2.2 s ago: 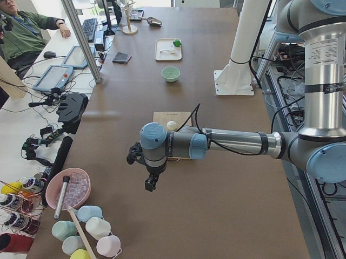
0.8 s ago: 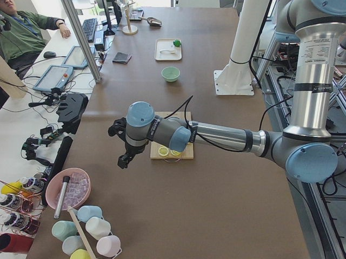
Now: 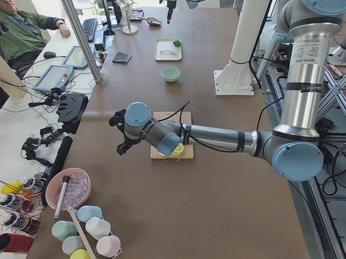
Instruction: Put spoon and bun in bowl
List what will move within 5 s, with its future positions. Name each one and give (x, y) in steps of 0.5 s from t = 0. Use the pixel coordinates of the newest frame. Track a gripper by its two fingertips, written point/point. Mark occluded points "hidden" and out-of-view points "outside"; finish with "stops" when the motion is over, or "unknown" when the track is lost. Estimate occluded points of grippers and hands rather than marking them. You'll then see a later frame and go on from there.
white spoon: (169, 52) (169, 52) (169, 52) (169, 52) (169, 52) (169, 52) (169, 52) (169, 58) (169, 65) (169, 70) (168, 71)
robot's right gripper: (168, 25)/(169, 21) (165, 44)/(167, 39) (165, 51)/(167, 46) (165, 52)/(166, 48) (165, 53)/(166, 50) (165, 53)/(165, 51) (164, 53)/(165, 52) (162, 53)/(163, 52) (164, 60)/(165, 59) (162, 69)/(164, 68) (160, 69)/(165, 66)

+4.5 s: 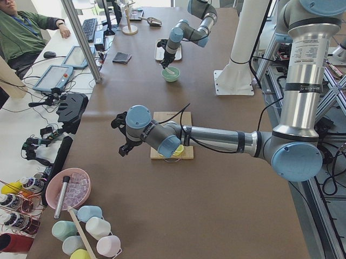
white round bun: hidden hidden hidden hidden hidden (172, 126) (172, 125) (169, 111) (166, 97) (165, 84) (167, 72)
robot's left gripper: (126, 153)/(140, 141) (126, 153)/(140, 141) (132, 146)/(143, 133) (148, 127)/(154, 114) (158, 124)/(165, 113) (163, 132)/(171, 121) (166, 131)/(174, 121) (168, 128)/(173, 123) (167, 109)/(168, 107) (165, 83)/(167, 82) (170, 70)/(172, 68)
robot's right gripper: (162, 68)/(164, 68) (160, 69)/(164, 67) (161, 59)/(167, 53) (159, 37)/(162, 31) (160, 19)/(160, 14) (163, 13)/(163, 8) (164, 12)/(163, 8) (164, 12)/(163, 7) (164, 12)/(164, 8) (170, 12)/(169, 7) (173, 12)/(173, 7)

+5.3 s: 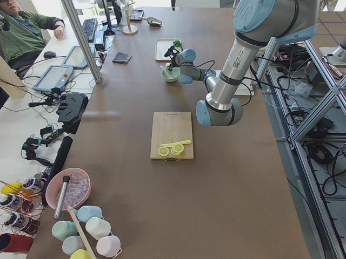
white round bun: (169, 66) (174, 76) hidden hidden hidden (174, 77) stops
robot's left gripper: (168, 69)/(171, 64) (166, 72)/(172, 64) (160, 76)/(167, 68) (147, 90)/(155, 82) (132, 123)/(144, 112) (137, 167)/(150, 153) (141, 187)/(150, 170) (143, 183)/(151, 165) (145, 180)/(153, 163) stops
robot's right gripper: (173, 12)/(173, 7) (173, 12)/(173, 7) (175, 12)/(175, 7) (181, 10)/(181, 6) (184, 10)/(184, 6) stops

